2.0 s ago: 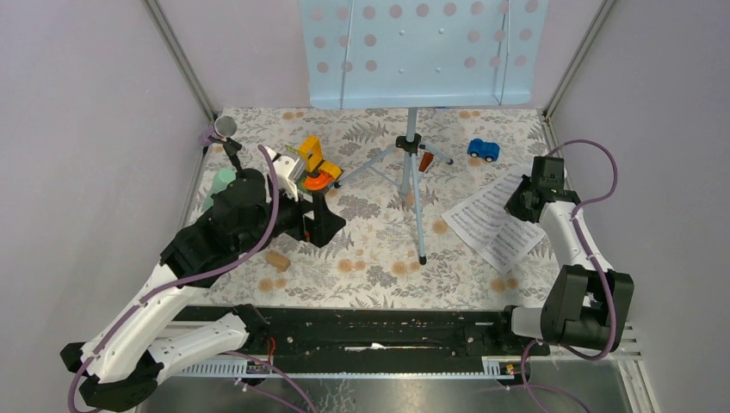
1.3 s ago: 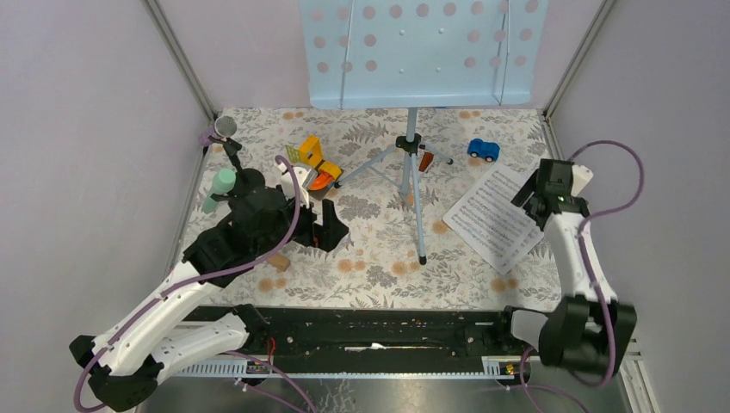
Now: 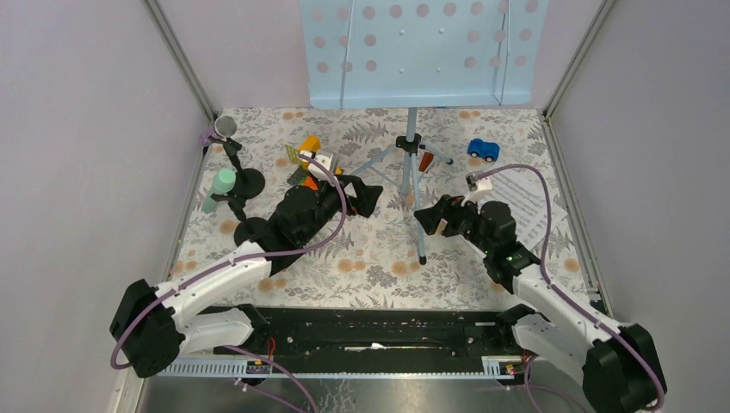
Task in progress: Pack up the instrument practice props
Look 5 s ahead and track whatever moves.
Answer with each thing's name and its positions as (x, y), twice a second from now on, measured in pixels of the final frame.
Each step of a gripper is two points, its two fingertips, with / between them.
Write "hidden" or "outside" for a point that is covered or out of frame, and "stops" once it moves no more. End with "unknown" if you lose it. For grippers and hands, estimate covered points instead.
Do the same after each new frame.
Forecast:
light blue perforated music stand: (419, 100) (416, 103) (406, 110) (394, 116) (392, 116) stops
yellow and orange block toy on dark baseplate: (316, 167) (315, 166) (312, 164) (307, 160) stops
robot's left gripper: (352, 177)/(381, 186) (349, 174)/(378, 185) (334, 179)/(364, 189) (342, 166)/(372, 182) (362, 143)/(385, 162) (386, 138)/(395, 148) (392, 145)/(395, 149) stops
robot's right gripper: (416, 212)/(436, 209) (397, 219)/(419, 213) (375, 239)/(395, 230) (354, 258)/(379, 244) (387, 263)/(411, 247) (396, 261)/(417, 250) (404, 250)/(421, 244) (408, 219)/(425, 223) (398, 186)/(411, 201) (404, 167)/(401, 182) (392, 166)/(389, 175)

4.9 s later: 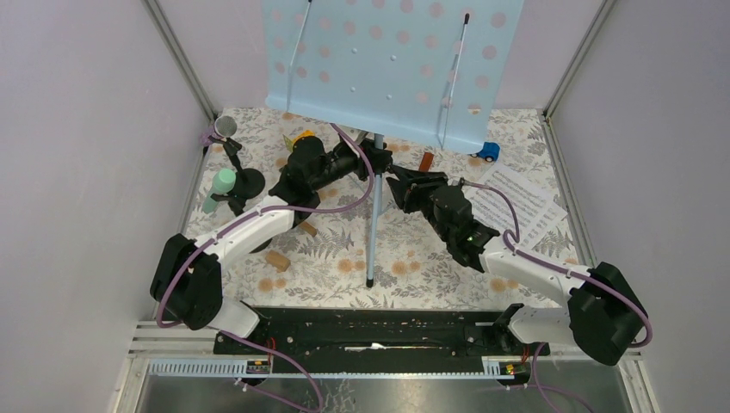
robot's right gripper: (392, 166)/(389, 177) (392, 167)/(390, 172) (390, 166)/(389, 172) (389, 166)/(389, 171) (385, 167)/(388, 169) (382, 168)/(387, 166) (384, 168)/(388, 163) (391, 168)/(394, 163) (429, 197)/(447, 193) (408, 188)/(416, 201) (395, 172)/(391, 185)

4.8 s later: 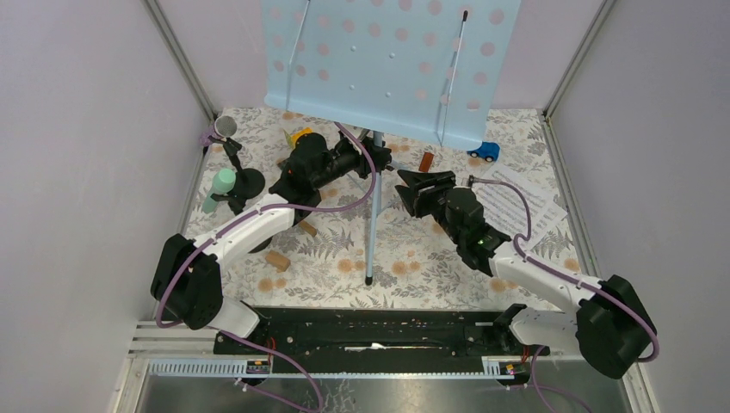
robot's right gripper: (399, 171)/(398, 185) (390, 172)/(386, 184) (415, 170)/(410, 182) (397, 162)/(392, 175) (387, 164)/(387, 164) (385, 162)/(385, 162) (381, 166)/(381, 166) (381, 168)/(381, 166) (393, 184)/(402, 172) (424, 175)/(444, 176) (408, 163)/(408, 175)

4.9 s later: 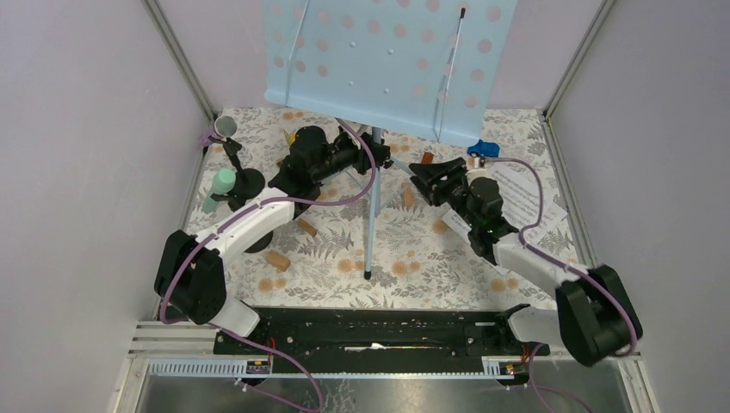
robot's right gripper: (411, 164)/(412, 176) (388, 159)/(385, 168) (392, 163)/(391, 172) (389, 160)/(389, 164) (387, 161)/(387, 161) (382, 163)/(382, 163) (380, 166)/(380, 166) (373, 189)/(380, 170) (418, 179)/(449, 175) (414, 163)/(428, 177) (387, 159)/(386, 173)

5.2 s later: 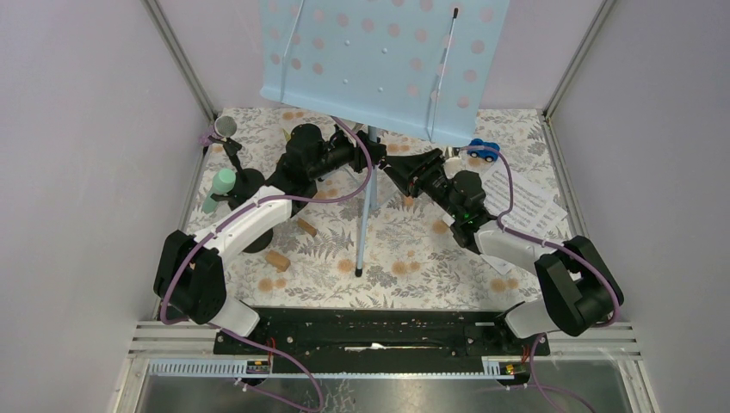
robot's left gripper: (383, 142)/(386, 146) (383, 142)/(386, 146) (381, 141)/(385, 145) (378, 141)/(382, 145) (380, 141)/(383, 145) (380, 141)/(383, 145) (365, 138)/(387, 160) (350, 144)/(375, 165) (350, 198)/(373, 213) (361, 210)/(371, 216) (370, 203)/(373, 205)
robot's right gripper: (386, 157)/(386, 167) (385, 157)/(385, 160) (382, 156)/(383, 158) (373, 162)/(375, 160) (359, 227)/(359, 225) (376, 208)/(389, 190) (403, 230)/(424, 219) (406, 235)/(427, 225) (397, 196)/(416, 181) (385, 170)/(396, 157) (390, 163)/(392, 160)

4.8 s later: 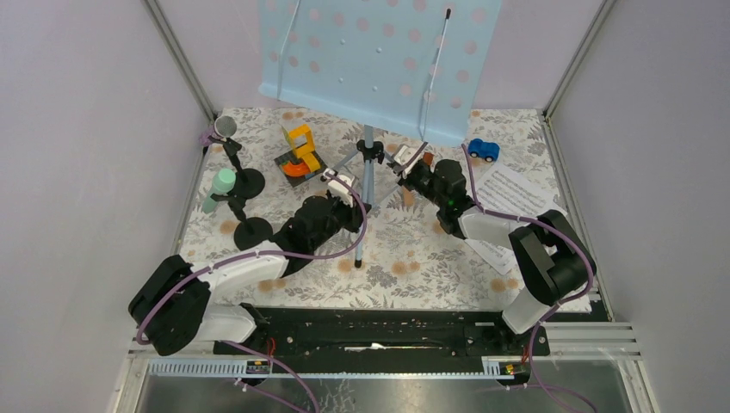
light blue perforated music stand: (374, 106) (400, 111) (414, 112) (401, 106) (392, 104) (405, 103) (409, 100) (415, 99) (420, 100) (412, 111) (415, 121)
robot's left gripper: (368, 204)/(371, 206) (379, 203)/(382, 206) (390, 204)/(392, 207) (386, 202)/(389, 204) (387, 199)/(390, 202) (393, 199)/(396, 202) (389, 199)/(395, 203) (355, 227)/(380, 243) (354, 214)/(381, 227) (369, 217)/(395, 232) (370, 246)/(377, 250)
robot's right gripper: (389, 161)/(390, 160) (393, 169)/(396, 166) (393, 185)/(396, 182) (397, 205)/(409, 191) (391, 204)/(414, 181) (383, 187)/(407, 167) (375, 173)/(398, 155) (371, 172)/(384, 161) (369, 182)/(381, 172) (363, 201)/(373, 193) (363, 205)/(372, 206)

